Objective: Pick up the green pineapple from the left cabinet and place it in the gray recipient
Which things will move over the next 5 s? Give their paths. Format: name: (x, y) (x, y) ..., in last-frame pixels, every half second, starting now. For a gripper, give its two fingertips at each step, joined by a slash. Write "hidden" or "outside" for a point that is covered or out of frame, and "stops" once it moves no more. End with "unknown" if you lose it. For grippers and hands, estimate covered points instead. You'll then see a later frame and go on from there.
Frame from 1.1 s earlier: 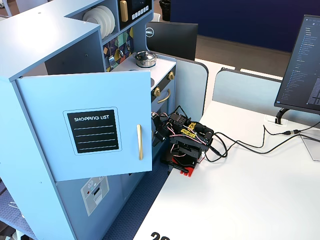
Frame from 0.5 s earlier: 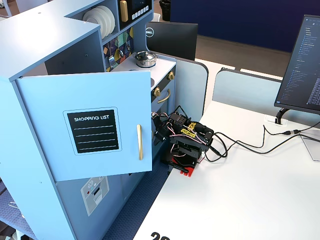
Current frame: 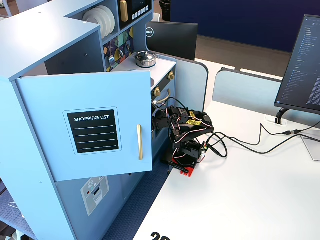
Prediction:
black robot gripper: (141, 131)/(139, 133) (131, 124)/(129, 131) (122, 121)/(120, 131) (117, 120)/(114, 130) (111, 120)/(109, 129) (109, 121)/(107, 127) (117, 116)/(115, 121) (134, 101)/(132, 106) (134, 83)/(131, 88) (121, 80)/(118, 84) (117, 83)/(114, 89)

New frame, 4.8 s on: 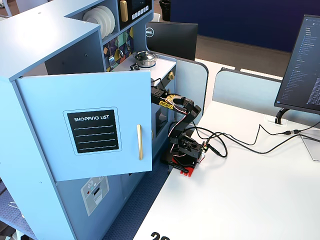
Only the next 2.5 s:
black robot gripper: (113, 83)/(110, 88) (122, 83)/(119, 90) (137, 98)/(135, 104) (148, 133)/(146, 134) (154, 145)/(153, 144) (155, 145)/(154, 145)

